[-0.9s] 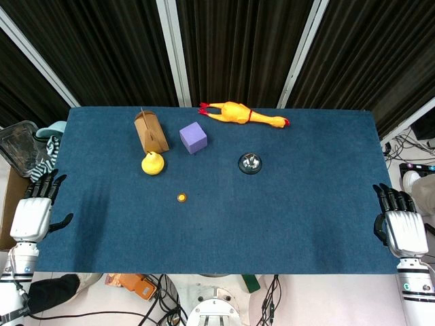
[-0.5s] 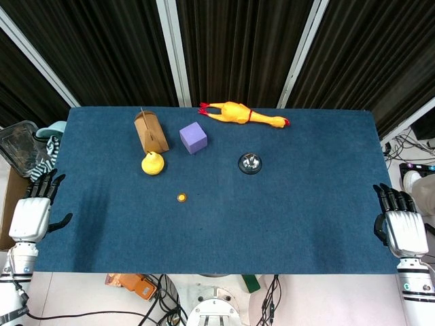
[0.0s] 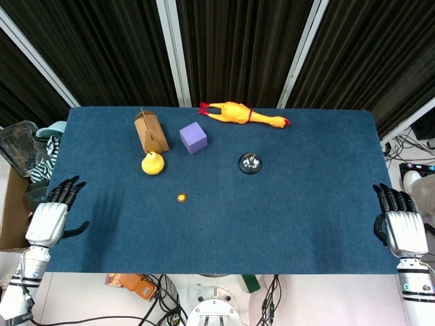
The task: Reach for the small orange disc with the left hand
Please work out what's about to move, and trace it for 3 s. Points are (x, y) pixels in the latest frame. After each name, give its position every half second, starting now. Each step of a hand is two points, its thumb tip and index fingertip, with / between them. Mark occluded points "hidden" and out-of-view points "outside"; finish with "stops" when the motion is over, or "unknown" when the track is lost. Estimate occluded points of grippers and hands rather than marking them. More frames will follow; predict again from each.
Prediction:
left robot hand: (88, 223)/(85, 183) (139, 241)/(150, 202) (173, 225)/(188, 191) (184, 214)/(196, 191) (182, 209)/(192, 190) (180, 205)/(188, 192) (177, 202)/(184, 192)

